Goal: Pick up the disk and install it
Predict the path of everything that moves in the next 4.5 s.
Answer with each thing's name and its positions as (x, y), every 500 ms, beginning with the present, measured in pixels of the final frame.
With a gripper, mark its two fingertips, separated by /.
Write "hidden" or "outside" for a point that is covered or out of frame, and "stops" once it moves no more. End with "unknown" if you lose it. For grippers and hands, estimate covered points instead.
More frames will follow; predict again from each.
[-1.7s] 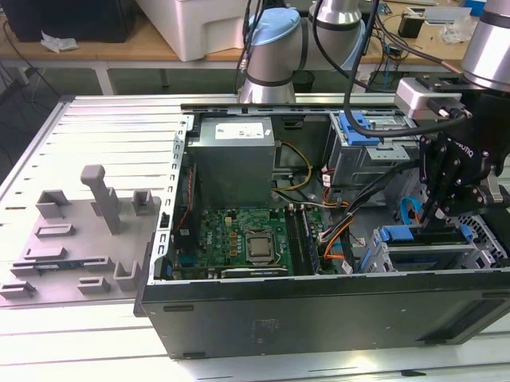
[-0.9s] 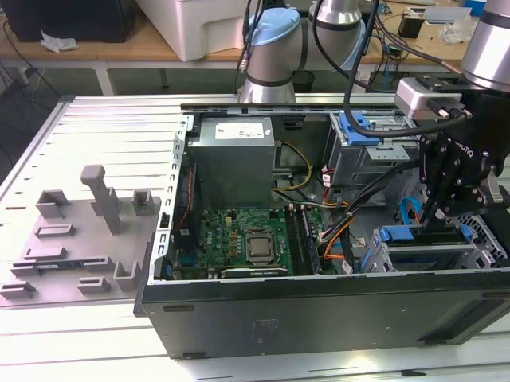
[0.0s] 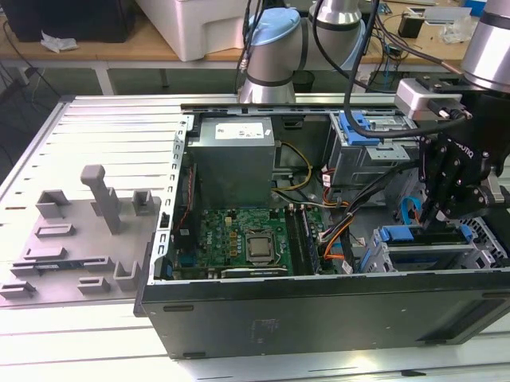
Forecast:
gripper: (428, 219)/(433, 227) (430, 213)/(435, 220) (425, 206)/(431, 213) (418, 200)/(423, 207) (410, 193)/(415, 200) (401, 193)/(406, 200) (395, 195)/(396, 197) (391, 195)/(391, 195) (387, 194)/(387, 194) (387, 194)/(387, 194)

